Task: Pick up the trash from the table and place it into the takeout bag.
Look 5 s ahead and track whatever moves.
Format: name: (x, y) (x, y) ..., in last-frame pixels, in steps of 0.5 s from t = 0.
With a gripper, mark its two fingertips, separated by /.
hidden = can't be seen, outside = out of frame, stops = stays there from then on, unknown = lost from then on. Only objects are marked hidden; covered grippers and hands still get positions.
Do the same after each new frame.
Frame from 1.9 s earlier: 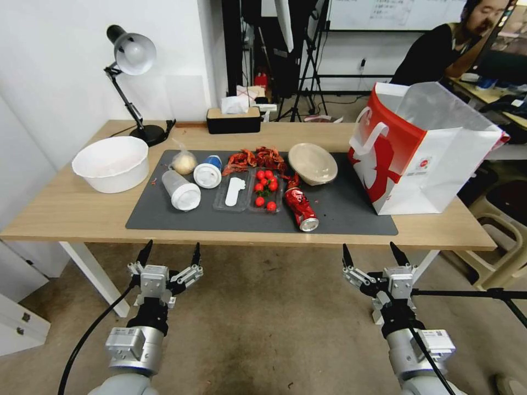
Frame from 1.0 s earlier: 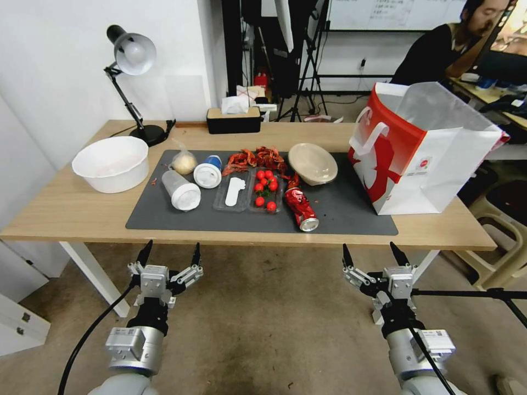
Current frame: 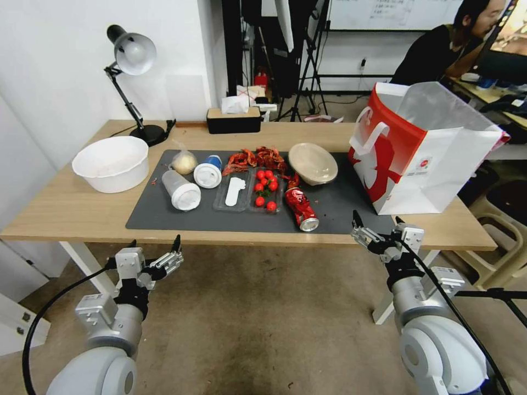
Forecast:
crushed red soda can: (301, 209) (301, 209) (301, 209) (301, 209) (307, 198) (336, 169) (401, 114) (441, 91) hidden hidden hidden
robot's right gripper: (396, 215)/(355, 209) (340, 204)/(306, 205) (325, 215)/(293, 215) (318, 215)/(291, 215) (315, 215)/(298, 215) (345, 168)/(326, 168) (445, 83)/(424, 76) (459, 106)/(438, 98) (468, 103)/(430, 86) (395, 138)/(354, 137) (388, 213)/(343, 213)

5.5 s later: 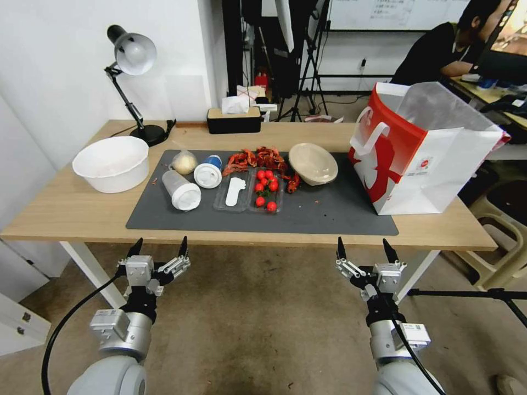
beige paper bowl: (313, 164) (313, 164) (313, 164) (313, 164) (313, 163) (314, 162) (321, 129) (380, 65) (436, 63) hidden hidden
robot's right gripper: (384, 239)/(341, 237) (384, 226)/(344, 220) (369, 206)/(339, 193) (344, 187)/(325, 170) (332, 185)/(324, 177) (325, 183)/(325, 183) (335, 160)/(335, 160) (398, 92)/(398, 92) (453, 84)/(453, 84) (474, 101)/(454, 95) (465, 83)/(431, 65)

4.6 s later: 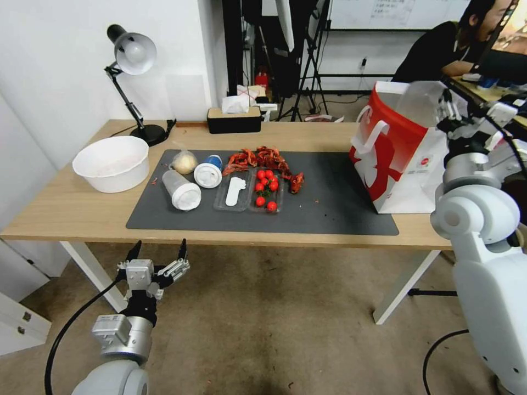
clear plastic cup with white lid: (181, 190) (181, 190) (181, 190) (181, 190) (181, 190) (181, 190) (181, 190) (181, 190) (180, 190) (178, 188) (191, 172)
robot's left gripper: (142, 242)/(184, 240) (142, 242)/(185, 240) (141, 241)/(183, 239) (142, 241)/(184, 240) (141, 241)/(184, 240) (152, 229)/(192, 228) (166, 208)/(201, 212) (167, 195)/(200, 201) (171, 195)/(191, 199) (178, 198)/(181, 199) (188, 184)/(190, 185)
robot's right gripper: (476, 104)/(450, 95) (460, 83)/(426, 65) (396, 164)/(354, 166) (400, 232)/(358, 230) (396, 240)/(355, 238) (397, 237)/(355, 235) stops

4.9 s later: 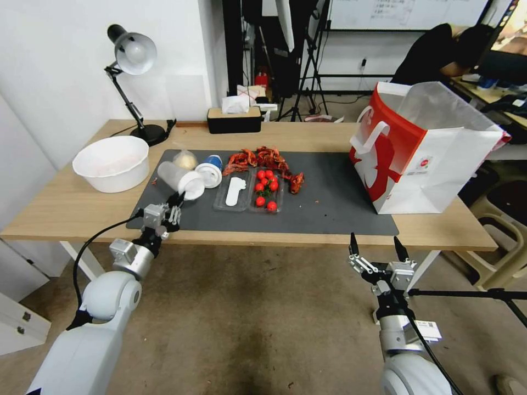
clear plastic cup with white lid: (182, 180) (228, 139) (280, 115) (331, 91) (369, 93) (408, 96) (423, 119) hidden hidden hidden hidden
robot's left gripper: (183, 190)/(185, 191) (223, 153)/(225, 154) (266, 126)/(268, 127) (328, 100)/(329, 101) (380, 92)/(382, 94) (418, 100)/(420, 102) (415, 99)/(427, 110) (361, 91)/(390, 112) (285, 108)/(314, 124) (237, 127)/(266, 140) (193, 149)/(225, 160)
robot's right gripper: (396, 237)/(354, 233) (398, 239)/(356, 235) (403, 237)/(360, 233) (405, 237)/(362, 233) (408, 238)/(365, 232) (409, 238)/(366, 232) (410, 237)/(367, 231) (409, 236)/(366, 229) (407, 235)/(363, 229) (403, 235)/(360, 229) (401, 236)/(358, 231)

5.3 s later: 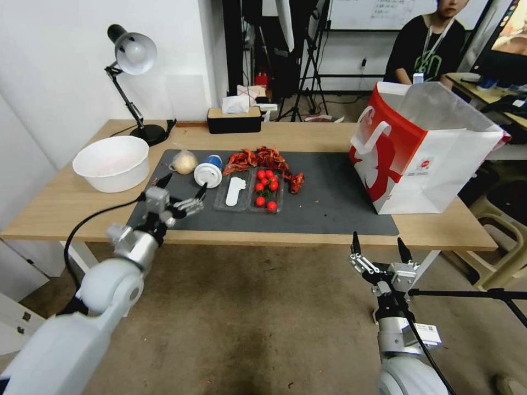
robot's left gripper: (172, 176)/(206, 184) (147, 201)/(184, 205) (140, 222)/(179, 226) (140, 226)/(178, 229) (166, 204)/(202, 208) (180, 188)/(212, 190) (184, 177)/(215, 177) (190, 175)/(220, 174) (195, 174)/(225, 173) (194, 172)/(223, 172) (198, 171)/(218, 171)

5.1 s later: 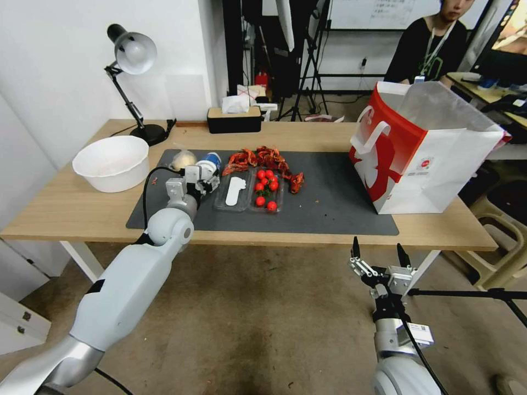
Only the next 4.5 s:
blue paper cup with white lid: (207, 168) (236, 139) (303, 88) (382, 62) (416, 74) (434, 92) hidden hidden hidden hidden
robot's left gripper: (199, 170)/(218, 170) (207, 160)/(226, 162) (262, 109)/(283, 115) (375, 62)/(402, 70) (410, 78)/(438, 89) (415, 92)/(446, 105) (406, 92)/(448, 111) (389, 87)/(430, 104) (273, 104)/(305, 113) (231, 124)/(262, 131)
robot's right gripper: (399, 243)/(357, 237) (399, 244)/(358, 237) (403, 245)/(361, 237) (409, 244)/(366, 235) (410, 244)/(366, 235) (410, 244)/(367, 235) (411, 244)/(368, 235) (413, 243)/(369, 234) (409, 241)/(365, 232) (404, 241)/(361, 233)

